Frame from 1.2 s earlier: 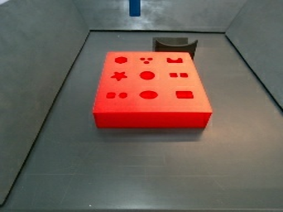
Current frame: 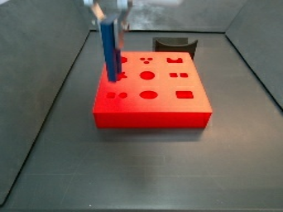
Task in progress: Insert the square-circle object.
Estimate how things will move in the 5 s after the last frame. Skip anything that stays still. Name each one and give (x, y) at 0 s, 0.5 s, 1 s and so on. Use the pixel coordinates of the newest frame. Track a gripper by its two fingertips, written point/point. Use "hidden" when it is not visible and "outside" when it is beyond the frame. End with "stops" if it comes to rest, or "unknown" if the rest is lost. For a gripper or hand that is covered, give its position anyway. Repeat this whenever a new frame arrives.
blue square-circle peg: (111, 48) (113, 57) (114, 66) (116, 68) (116, 68) (115, 71) (115, 72) (115, 72) (115, 76) (121, 83) (120, 88)
gripper: (123, 48)/(102, 45) (121, 71)/(106, 64) (120, 73)/(110, 63) (117, 73)/(115, 62) (115, 72)/(118, 61) (113, 74)/(116, 63) (114, 77)/(117, 66) (115, 75)/(118, 64) (111, 79)/(113, 68) (120, 86)/(121, 76) (119, 95)/(121, 83)

